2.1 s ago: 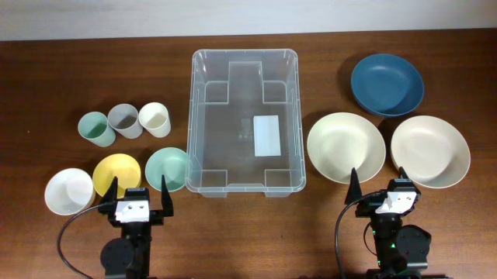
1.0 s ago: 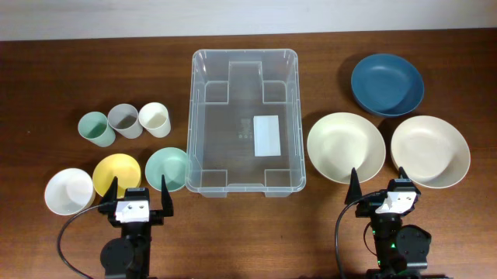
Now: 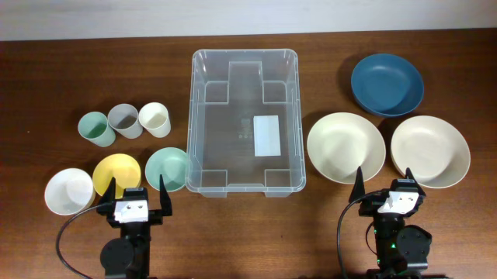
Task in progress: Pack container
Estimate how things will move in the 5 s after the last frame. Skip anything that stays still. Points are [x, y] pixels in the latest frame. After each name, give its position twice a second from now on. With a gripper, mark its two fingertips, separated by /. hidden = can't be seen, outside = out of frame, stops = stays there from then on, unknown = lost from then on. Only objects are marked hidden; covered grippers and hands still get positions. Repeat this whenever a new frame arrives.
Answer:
large cream bowl: [430, 151] [430, 151] [430, 151] [430, 151] [430, 151] [430, 151] [429, 151] [426, 149] [423, 148] [396, 128] [332, 78]
large cream bowl: [346, 148] [346, 148] [346, 148] [346, 148] [346, 148] [346, 148] [346, 148] [345, 148] [341, 148] [336, 149] [336, 149]
robot's left gripper: [116, 178]/[160, 176] [106, 171]/[153, 167] [116, 148]/[161, 148] [116, 141]/[161, 140] [116, 136]/[160, 135] stops
robot's right gripper: [360, 168]/[403, 170] [365, 165]/[407, 170] [391, 137]/[431, 154] [464, 149]/[488, 183] [448, 160]/[466, 190] [436, 165]/[451, 192] [434, 166]/[444, 185] [432, 172]/[437, 180] [433, 178]/[433, 178] [457, 162]/[457, 162] [372, 84]/[372, 84]

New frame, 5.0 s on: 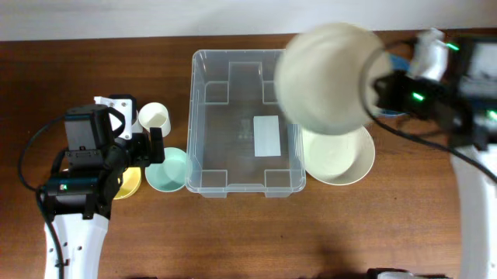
large cream bowl: [332, 78] [262, 87] [250, 104] [252, 111] stops
robot's right gripper: [372, 84]/[372, 84] [285, 87]/[285, 87] [283, 81]/[287, 80] [281, 83]/[293, 82] [414, 51]/[452, 72] [389, 109]/[419, 129] [359, 144]/[384, 160] [349, 146]/[373, 161] [347, 153]/[366, 165] [354, 157]/[361, 161] [365, 160]/[365, 160]

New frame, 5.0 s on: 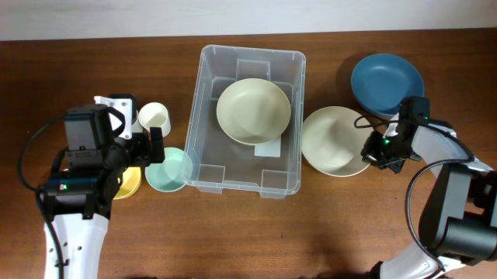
large cream bowl: [339, 141] [361, 106] [303, 96] [257, 91] [256, 104] [256, 109] [256, 109] [255, 109] [248, 109] stops
robot's right gripper: [365, 160]/[365, 160] [394, 123]/[394, 123] [327, 70]/[327, 70] [290, 92]/[290, 92] [288, 86]/[302, 85] [359, 53]/[359, 53] [327, 64]/[327, 64] [305, 65]/[305, 65] [294, 63]/[294, 63] [316, 67]/[322, 67] [429, 56]/[452, 85]

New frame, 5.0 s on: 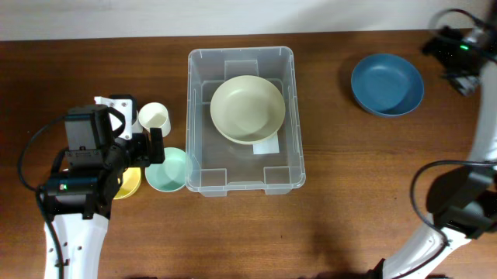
large blue bowl: [387, 84] [387, 84] [387, 84] [382, 67] [377, 49] [328, 56] [250, 85] [248, 106] stops
robot's left gripper: [115, 135]/[160, 134] [115, 135]/[160, 134] [115, 135]/[160, 134] [115, 135]/[160, 134] [115, 135]/[160, 134] [115, 135]/[160, 134] [115, 135]/[160, 134] [115, 137]/[160, 136] [62, 170]/[107, 149] [37, 215]/[65, 178] [46, 241]/[66, 202]
robot's right gripper: [427, 53]/[451, 81] [401, 88]/[420, 113] [389, 95]/[404, 116] [391, 105]/[393, 107] [394, 100]/[394, 100] [335, 49]/[335, 49] [287, 83]/[287, 83] [284, 85]/[293, 85] [438, 83]/[456, 93] [465, 122]/[483, 134] [436, 121]/[454, 131]

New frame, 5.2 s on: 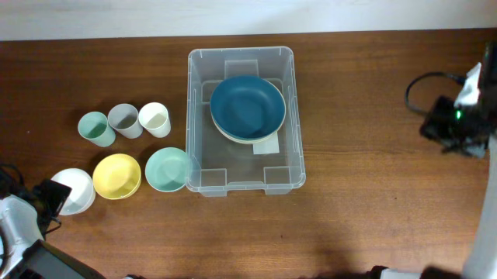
small white bowl: [70, 191] [70, 191] [70, 191] [71, 190] [115, 174] [187, 150] [232, 147] [228, 164] [220, 166] stops
robot's left gripper: [44, 234]/[64, 197] [52, 230]/[71, 197] [58, 217]/[65, 207] [62, 211]/[62, 211] [38, 197]/[38, 197] [132, 114]/[132, 114] [215, 145]/[215, 145] [207, 156]/[212, 158] [158, 129]/[176, 133] [94, 173]/[118, 162] [103, 202]/[125, 187]
robot's right gripper: [420, 130]/[439, 139] [387, 160]/[407, 166] [378, 159]/[400, 165] stops

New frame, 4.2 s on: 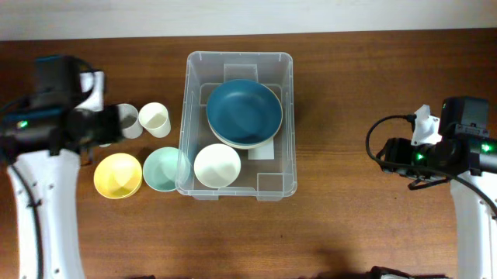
small yellow bowl: [118, 176] [119, 177] [120, 178] [131, 184] [133, 170] [155, 136] [221, 165] [218, 166] stops
small mint green bowl: [166, 169] [166, 169] [167, 168] [167, 151] [168, 150] [168, 150] hidden hidden [165, 150] stops
robot's left gripper: [95, 130]/[119, 126] [102, 195]/[125, 181] [106, 207]/[128, 192] [117, 199]/[117, 199] [105, 184]/[105, 184] [154, 136]/[154, 136] [199, 168]/[203, 168] [134, 127]/[161, 124] [122, 161]/[145, 150] [139, 162]/[159, 153] [149, 159]/[149, 159]

